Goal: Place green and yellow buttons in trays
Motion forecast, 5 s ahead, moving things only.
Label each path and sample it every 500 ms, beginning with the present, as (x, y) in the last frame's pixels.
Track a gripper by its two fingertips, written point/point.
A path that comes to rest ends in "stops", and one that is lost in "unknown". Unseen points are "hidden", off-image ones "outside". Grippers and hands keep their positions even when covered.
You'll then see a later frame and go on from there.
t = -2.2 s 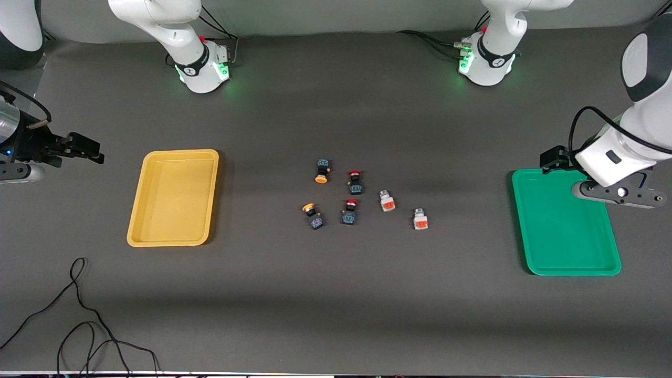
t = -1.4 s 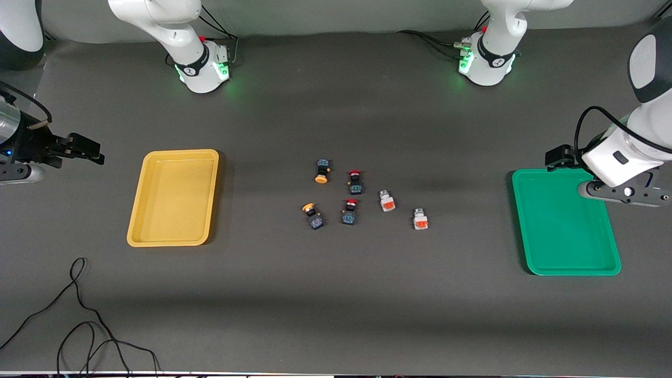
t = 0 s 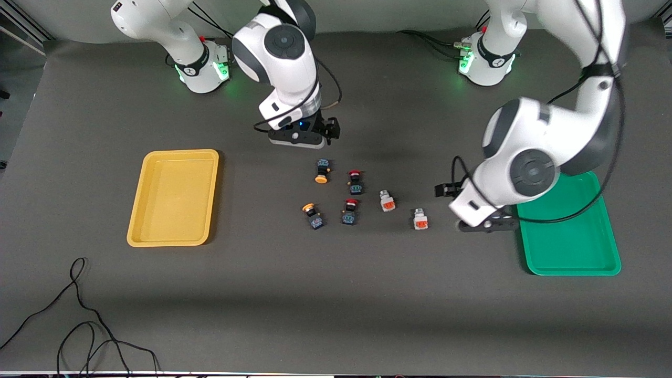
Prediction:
black button with yellow cap: (322, 170) (322, 170) hidden hidden hidden hidden hidden (141, 185) (151, 194) (159, 203) (160, 203)
white and orange button: (420, 218) hidden hidden hidden hidden hidden hidden (613, 215) (597, 218) (583, 220) (581, 220)
robot's left gripper: (445, 193)/(479, 191) (417, 208)/(447, 208) (408, 220)/(436, 219) (409, 222)/(431, 222) (425, 220)/(437, 219) (496, 205)/(512, 205) (585, 206)/(602, 207) (601, 220)/(617, 222) (583, 223)/(597, 224) (574, 223)/(586, 224) (570, 223)/(595, 224)
robot's right gripper: (296, 139)/(328, 143) (301, 165)/(330, 169) (309, 172)/(334, 176) (314, 176)/(329, 178) (315, 178)/(324, 180) (299, 159)/(309, 161) (208, 183)/(220, 183) (125, 193)/(136, 191) (150, 202)/(159, 199) (152, 209)/(163, 206) (129, 216)/(156, 208)

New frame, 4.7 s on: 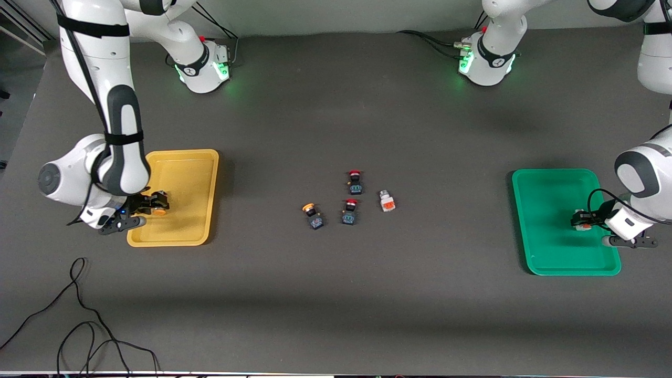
black button with yellow cap: (313, 215) (313, 215) (313, 215) hidden hidden hidden hidden hidden hidden hidden (174, 200)
white and orange button: (386, 201) (386, 201) (386, 201) (386, 201) (386, 201) (386, 201) hidden hidden hidden hidden (501, 195)
robot's left gripper: (574, 223)/(585, 224) (572, 223)/(599, 225) (589, 204)/(616, 208) (524, 204)/(554, 203) (441, 206)/(473, 204) (399, 211)/(427, 205) (374, 214)/(399, 207) (374, 210)/(398, 204) (380, 208)/(393, 204) (409, 203)/(422, 199) (508, 203)/(525, 201)
robot's right gripper: (150, 211)/(166, 207) (126, 217)/(156, 208) (202, 211)/(235, 200) (287, 202)/(318, 192) (293, 217)/(320, 210) (301, 218)/(319, 213) (304, 219)/(315, 216) (287, 209)/(300, 206) (213, 196)/(228, 195) (148, 192)/(162, 191) (175, 197)/(186, 196)

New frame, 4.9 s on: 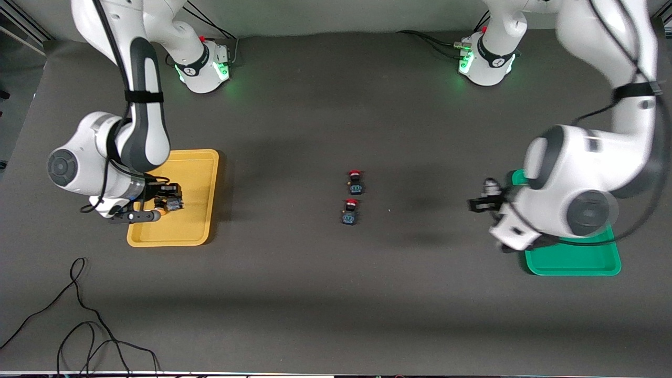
black button with yellow cap: (172, 200) (180, 200) (188, 201) stops
white and orange button: (491, 192) (532, 203) (571, 213) (557, 218) (552, 219) stops
robot's left gripper: (484, 201)/(501, 198) (556, 209)/(573, 209) (556, 220)/(571, 220) (546, 225)/(560, 225) (543, 225)/(572, 225) (572, 209)/(607, 209) (593, 150)/(635, 151) (575, 147)/(618, 153) (547, 152)/(590, 160) (539, 161)/(583, 170) (559, 164)/(605, 171)
robot's right gripper: (168, 196)/(179, 195) (180, 199)/(192, 198) (162, 200)/(187, 197) (127, 189)/(159, 180) (112, 181)/(149, 171) (96, 173)/(134, 165) (78, 157)/(116, 149) (58, 148)/(97, 142) stops

